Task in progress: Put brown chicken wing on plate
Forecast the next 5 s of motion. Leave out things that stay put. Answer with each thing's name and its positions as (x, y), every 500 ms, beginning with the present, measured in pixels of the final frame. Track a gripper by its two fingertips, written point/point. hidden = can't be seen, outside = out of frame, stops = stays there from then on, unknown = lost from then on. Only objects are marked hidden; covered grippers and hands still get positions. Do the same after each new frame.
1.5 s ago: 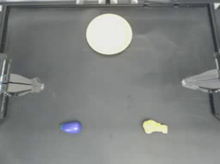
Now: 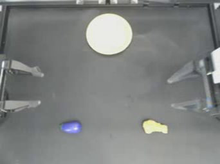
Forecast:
brown chicken wing: (154, 127) (154, 127) (154, 127) (154, 127) (154, 127) (154, 127) (154, 127) hidden hidden (131, 66) (119, 36)
robot's left gripper: (40, 72)/(35, 104) (39, 70)/(35, 102) (36, 69)/(32, 101) (36, 69)/(32, 101) (36, 69)/(32, 101) (36, 69)/(32, 101) (36, 69)/(32, 101) (36, 68)/(32, 100) (36, 68)/(32, 100) (37, 69)/(33, 100) (39, 70)/(36, 101)
robot's right gripper: (172, 106)/(168, 78) (165, 118)/(163, 91) (160, 128)/(161, 102) (155, 132)/(155, 107) (151, 133)/(151, 109) (147, 136)/(148, 112) (149, 135)/(149, 114) (150, 134)/(150, 115) (139, 115)/(140, 96) (126, 73)/(132, 55) (112, 40)/(120, 24)

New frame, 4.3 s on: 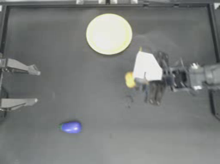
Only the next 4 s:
brown chicken wing: (136, 80) (122, 41) (113, 27) (111, 26) (111, 28) (110, 30) stops
robot's left gripper: (36, 68)/(32, 100) (39, 70)/(36, 101) (39, 69)/(36, 101) (39, 67)/(36, 98) (39, 67)/(36, 98) (39, 66)/(37, 97) stops
robot's right gripper: (132, 86)/(136, 68) (117, 48)/(125, 31) (106, 33)/(114, 19) (102, 34)/(110, 20) (102, 37)/(109, 22) (100, 38)/(109, 20) (98, 37)/(108, 18) (109, 51)/(116, 28) (128, 66)/(134, 41)

